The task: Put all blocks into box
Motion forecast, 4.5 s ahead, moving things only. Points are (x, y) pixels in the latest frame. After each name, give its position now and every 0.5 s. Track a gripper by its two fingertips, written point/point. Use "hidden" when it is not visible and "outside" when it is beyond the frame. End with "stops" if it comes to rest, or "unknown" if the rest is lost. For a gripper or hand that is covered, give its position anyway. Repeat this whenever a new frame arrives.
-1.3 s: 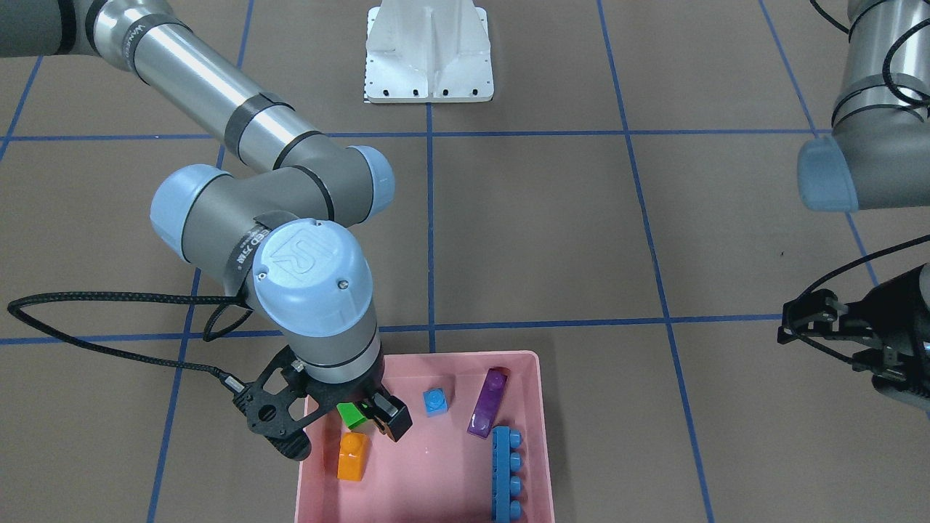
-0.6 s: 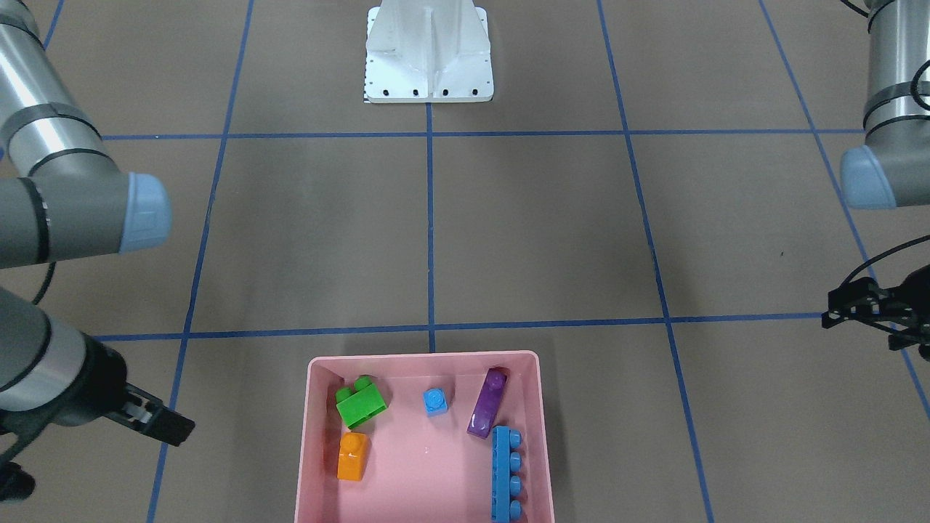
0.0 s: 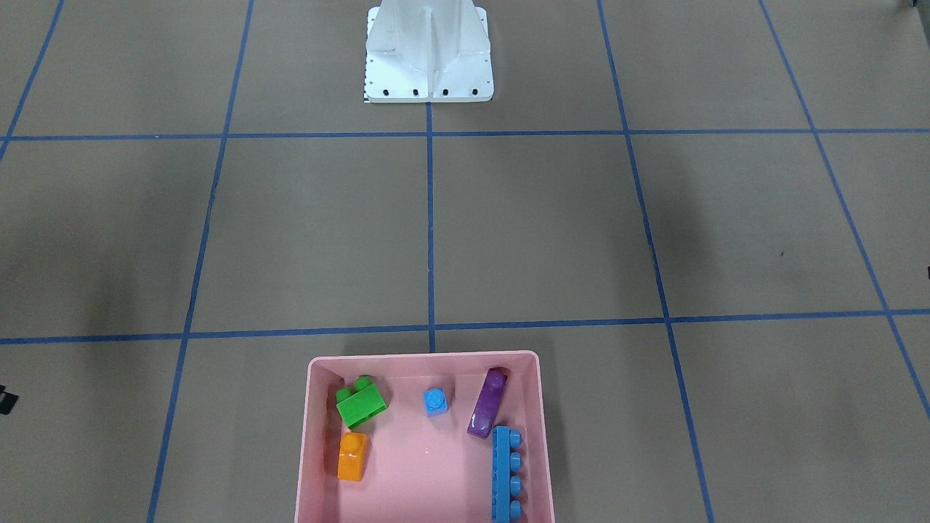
robot's right gripper: (16, 405)/outside outside outside outside outside outside outside outside stops

